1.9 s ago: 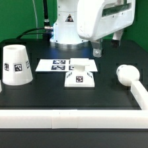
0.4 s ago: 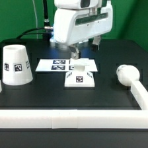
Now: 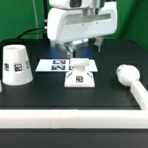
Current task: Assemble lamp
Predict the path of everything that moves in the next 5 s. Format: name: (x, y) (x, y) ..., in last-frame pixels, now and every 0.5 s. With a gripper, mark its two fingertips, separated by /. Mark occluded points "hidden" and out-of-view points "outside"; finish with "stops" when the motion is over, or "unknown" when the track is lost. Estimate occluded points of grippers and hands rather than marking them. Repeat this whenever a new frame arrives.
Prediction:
white square lamp base: (80, 74) (80, 74) (80, 74) (80, 74) (80, 74) (80, 74) (95, 83) (114, 96) (124, 102) stops
gripper: (73, 57)/(93, 52) (69, 57)/(92, 54) (67, 58)/(92, 58) (68, 65)/(92, 64) (70, 66)/(90, 65) (71, 66)/(89, 65) (80, 71)/(100, 70) (104, 87)/(127, 84) (114, 94)/(139, 91) (113, 94)/(140, 91) (107, 85)/(138, 82)

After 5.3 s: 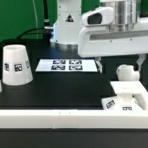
white lamp bulb: (128, 75) (128, 75) (128, 75) (128, 75) (128, 75) (128, 75) (128, 75) (128, 75) (127, 71) (126, 59) (124, 45)
gripper: (106, 72)/(134, 71) (115, 67)/(142, 65) (116, 67)/(142, 64) (115, 67)/(141, 65) (114, 67)/(139, 66) (116, 71)/(141, 70) (116, 76)/(141, 75) (116, 80)/(141, 79) (118, 80)/(138, 79) (113, 63)/(134, 59) (113, 56)/(136, 51)

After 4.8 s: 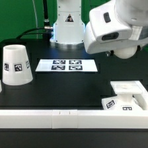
white lamp bulb: (125, 48) (124, 42) (124, 29) (125, 37) (127, 44) (129, 51) (129, 60) (128, 65) (129, 66) stops
gripper: (113, 53)/(135, 48) (112, 58)/(135, 54) (112, 35)/(139, 30) (111, 42)/(137, 38) (114, 42)/(142, 39) (118, 49)/(146, 47) (118, 57)/(146, 54) (117, 63)/(144, 61) (116, 64)/(146, 61) (116, 54)/outside (115, 57)/(147, 54)

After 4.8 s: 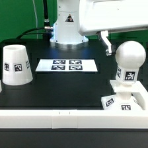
gripper: (116, 53)/outside (114, 61)/(146, 57) (118, 61)/outside (116, 60)/(146, 54) (119, 61)/(143, 56) (118, 60)/(146, 57) (119, 59)/(147, 60) (126, 57)/(147, 61) (131, 56)/(147, 62) (122, 56)/outside (115, 58)/outside

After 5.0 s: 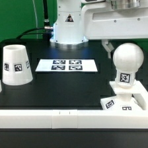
gripper: (115, 58)/outside (112, 58)/(146, 55) (113, 60)/(142, 54) (122, 62)/(135, 53) (133, 63)/(133, 53) (136, 64)/(127, 54) (135, 65)/(121, 55) (132, 64)/(123, 55) (121, 64)/(129, 55) (117, 63)/(136, 56) (114, 62)/(139, 57)

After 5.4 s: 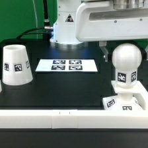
gripper: (113, 61)/(141, 59) (115, 59)/(142, 61) (120, 57)/(142, 62) (119, 58)/(143, 63) (115, 59)/(147, 61) (112, 61)/(147, 59) (114, 62)/(143, 57) (119, 64)/(139, 57) (133, 65)/(136, 58) (140, 67)/(130, 59) (143, 68)/(123, 59)

